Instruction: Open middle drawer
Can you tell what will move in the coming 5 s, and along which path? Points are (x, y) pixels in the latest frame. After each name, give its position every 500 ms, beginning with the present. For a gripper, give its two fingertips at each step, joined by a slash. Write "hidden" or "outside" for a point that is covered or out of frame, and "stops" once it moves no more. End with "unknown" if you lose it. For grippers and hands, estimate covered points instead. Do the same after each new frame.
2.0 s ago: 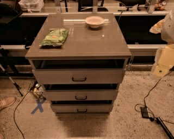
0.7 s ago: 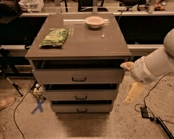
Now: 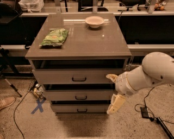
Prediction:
robot gripper: (107, 76)/(108, 113) (107, 81)/(108, 116) (105, 85)/(106, 117) (103, 88)/(103, 118) (103, 89)/(103, 117) (103, 88)/(102, 115) (103, 87)/(101, 112) (103, 88)/(102, 107) (103, 89)/(102, 102) (104, 91)/(103, 99) (104, 93)/(103, 100)

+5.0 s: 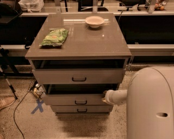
robot gripper: (104, 93)/(103, 100) (105, 95)/(103, 102) (106, 97)/(104, 104) (106, 97)/(104, 104) (108, 94)/(104, 107) (109, 90)/(103, 111) (108, 88)/(103, 114) (107, 91)/(104, 113) (107, 94)/(105, 111) (107, 96)/(106, 110) (107, 99)/(106, 109)

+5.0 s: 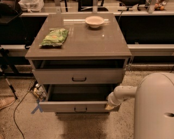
gray drawer with black handle: (80, 99) (80, 100) (80, 101) (80, 101) (80, 102) (80, 103) stops
robot gripper: (107, 99)/(106, 109) (107, 101)/(106, 111) (107, 104)/(107, 114) (107, 104)/(106, 114) (107, 106)/(107, 116) (108, 107)/(107, 117) (108, 110)/(107, 120) (108, 110)/(107, 120) (108, 109)/(107, 119) (107, 107)/(107, 123) (106, 104)/(107, 127)

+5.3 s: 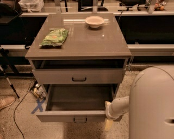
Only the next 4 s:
gray drawer with black handle: (80, 104) (80, 104) (80, 105) (80, 107) (80, 109) stops
robot gripper: (106, 102)/(107, 130) (105, 107)/(106, 127) (106, 111)/(106, 122) (108, 114)/(108, 125) (108, 117)/(108, 127) (108, 117)/(108, 127) (108, 115)/(109, 130) (116, 100)/(117, 129) (128, 87)/(128, 119)

